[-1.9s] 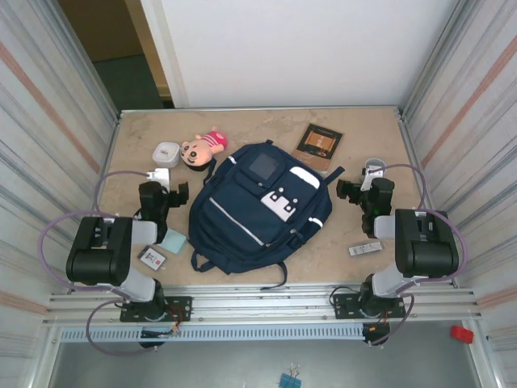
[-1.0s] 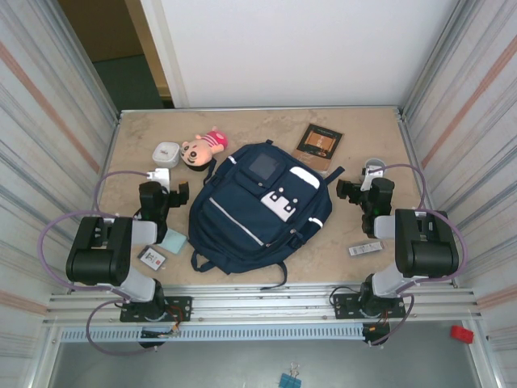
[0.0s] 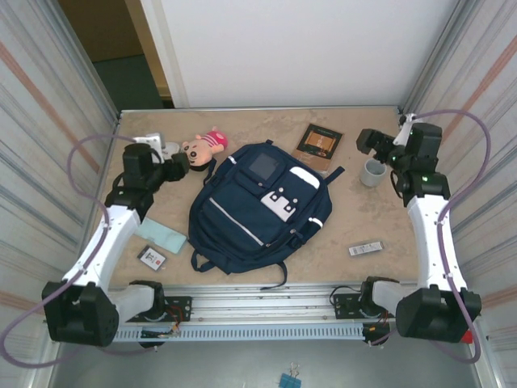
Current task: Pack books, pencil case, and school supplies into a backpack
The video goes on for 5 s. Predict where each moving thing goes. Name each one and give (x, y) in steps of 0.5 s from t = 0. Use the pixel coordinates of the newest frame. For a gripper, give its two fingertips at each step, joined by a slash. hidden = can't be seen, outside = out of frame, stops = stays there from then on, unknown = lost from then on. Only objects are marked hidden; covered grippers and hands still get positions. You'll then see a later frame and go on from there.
navy blue backpack: (258, 208) (258, 208) (258, 209) (263, 206) (263, 206) (261, 204) (258, 201) (252, 197) stops
black and orange book: (317, 149) (317, 149) (317, 149) (316, 141) (316, 141) (316, 139) stops
robot's left gripper: (164, 159)/(184, 156) (202, 203)/(212, 201) (217, 222)/(226, 221) (216, 205)/(234, 213) (256, 215)/(262, 239) (266, 222)/(267, 237) (258, 206)/(258, 207) (241, 186)/(241, 187) (240, 184)/(240, 185) (241, 179)/(241, 180) (241, 179)/(242, 180)
robot's right gripper: (366, 135)/(393, 146) (302, 219)/(320, 229) (293, 201)/(309, 211) (313, 173)/(331, 185) (318, 195)/(337, 207) (314, 195)/(333, 206) (313, 192)/(331, 194) (313, 197)/(328, 192) (304, 207)/(311, 201) (305, 200)/(306, 200) (301, 201)/(301, 200)

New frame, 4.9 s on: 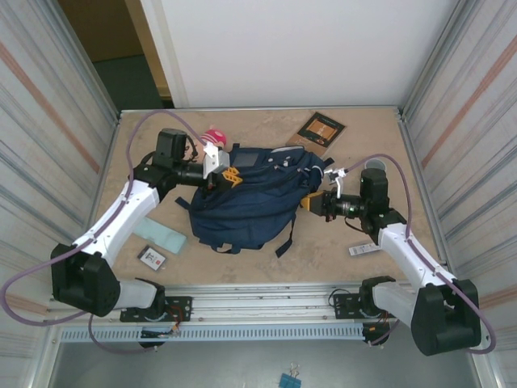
navy blue backpack: (253, 196) (254, 194) (253, 193) (253, 190) (254, 187) (254, 187) (256, 189) (259, 190) (262, 193) (264, 199) (264, 201)
robot's left gripper: (241, 178)/(241, 180) (240, 176)/(240, 177) (238, 175)/(238, 177) (238, 175)/(238, 176) (245, 169)/(246, 170) (252, 171)/(253, 172) (264, 180)/(265, 181) (268, 183)/(270, 183) (277, 189)/(278, 190) (276, 193)/(276, 194) (265, 185)/(277, 197)
robot's right gripper: (302, 200)/(303, 200) (304, 199)/(310, 195) (305, 201)/(313, 195) (298, 194)/(299, 192) (300, 194)/(301, 194) (296, 205)/(296, 205) (285, 223)/(285, 223) (272, 228)/(272, 228) (292, 211)/(306, 223) (296, 200)/(306, 217) (289, 202)/(290, 203)

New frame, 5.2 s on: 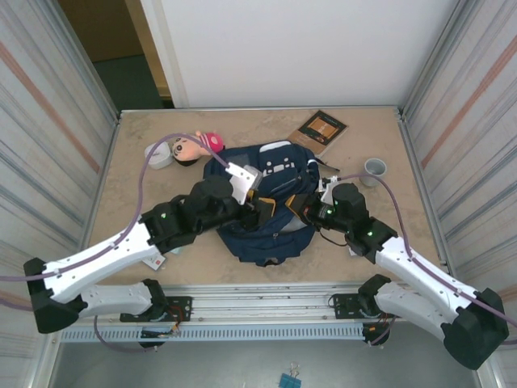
navy blue backpack: (263, 201) (263, 202) (263, 202) (263, 201) (265, 201) (268, 200) (272, 198) (281, 200) (286, 204) (285, 207) (280, 208)
robot's left gripper: (257, 192)/(272, 202) (265, 232)/(283, 239) (264, 235)/(278, 239) (263, 233)/(267, 233) (267, 233)/(268, 233) (244, 233)/(245, 233) (253, 226)/(253, 227) (251, 228)/(251, 228) (250, 225)/(250, 225) (242, 219)/(242, 220) (225, 204)/(225, 204)
robot's right gripper: (289, 201)/(290, 202) (288, 198)/(289, 199) (285, 197)/(286, 198) (282, 199)/(282, 200) (280, 200)/(281, 201) (294, 189)/(294, 190) (280, 199)/(289, 211) (296, 190)/(297, 192) (284, 191)/(293, 203) (296, 182)/(298, 185) (293, 165)/(294, 167)

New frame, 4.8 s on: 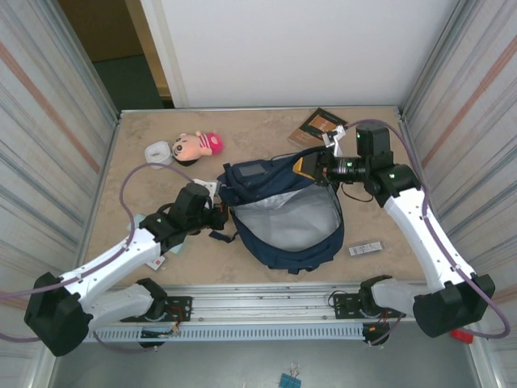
navy blue backpack: (284, 209) (273, 206) (262, 203) (250, 200) (248, 201) (246, 203) (242, 206) stops
black and orange book: (318, 133) (318, 133) (318, 133) (318, 133) (318, 133) (318, 133) (318, 133) (318, 133) (318, 133) (318, 136) (320, 158)
robot's left gripper: (226, 209)/(227, 209) (214, 199)/(227, 198) (188, 183)/(206, 179) (193, 188)/(211, 183) (199, 196)/(216, 191) (225, 200)/(241, 196) (223, 196)/(238, 191) (192, 180)/(207, 172) (167, 180)/(183, 170) (168, 178)/(184, 168) (172, 180)/(187, 170)
robot's right gripper: (295, 168)/(296, 170) (286, 167)/(288, 169) (260, 173)/(262, 174) (257, 194)/(261, 197) (291, 206)/(310, 215) (291, 195)/(308, 201) (269, 227)/(286, 230) (291, 161)/(311, 169) (302, 142)/(318, 149) (303, 134)/(315, 140) (309, 163)/(322, 170)

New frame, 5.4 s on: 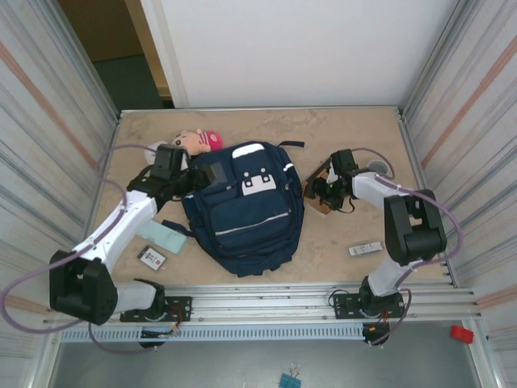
navy blue backpack: (243, 207) (243, 207) (243, 207) (240, 209) (240, 209) (237, 210) (231, 212) (225, 216) stops
robot's left gripper: (196, 182)/(211, 175) (280, 182)/(295, 181) (284, 199)/(299, 199) (265, 207)/(281, 207) (293, 170)/(308, 172) (312, 176)/(327, 182) (294, 190)/(309, 196) (299, 188)/(314, 192) (301, 191)/(315, 193) (302, 194)/(315, 193) (309, 203)/(320, 201)
robot's right gripper: (308, 197)/(323, 204) (330, 190)/(344, 201) (313, 196)/(325, 205) (328, 210)/(341, 221) (331, 201)/(342, 212) (333, 205)/(337, 209) (340, 208)/(343, 211) (340, 200)/(350, 209) (335, 209)/(339, 213) (335, 214)/(337, 217) (328, 217)/(331, 220)

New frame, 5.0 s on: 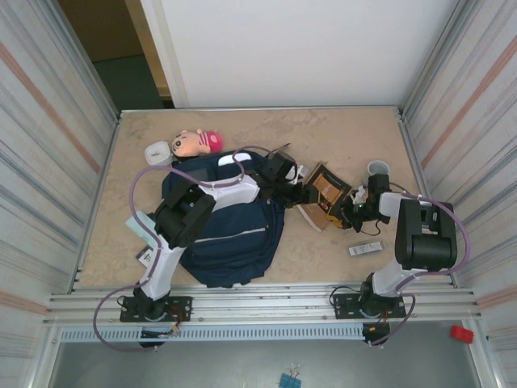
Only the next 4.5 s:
black and orange book: (325, 196) (323, 180) (325, 153) (325, 149) (320, 159) (303, 186) (279, 219) (281, 200) (283, 181) (311, 164)
robot's left gripper: (309, 203)/(320, 201) (305, 195)/(309, 195) (305, 166)/(307, 168) (301, 169)/(303, 171) (295, 171)/(299, 174) (253, 174)/(269, 205) (255, 195)/(261, 225) (251, 203)/(252, 208) (255, 189)/(255, 193) (230, 186)/(242, 212)
robot's right gripper: (328, 217)/(331, 220) (332, 190)/(344, 203) (335, 165)/(344, 174) (321, 169)/(324, 167) (324, 163)/(324, 163) (312, 201)/(314, 198) (300, 226)/(301, 221) (317, 199)/(331, 178) (305, 199)/(308, 187) (335, 168)/(337, 167)

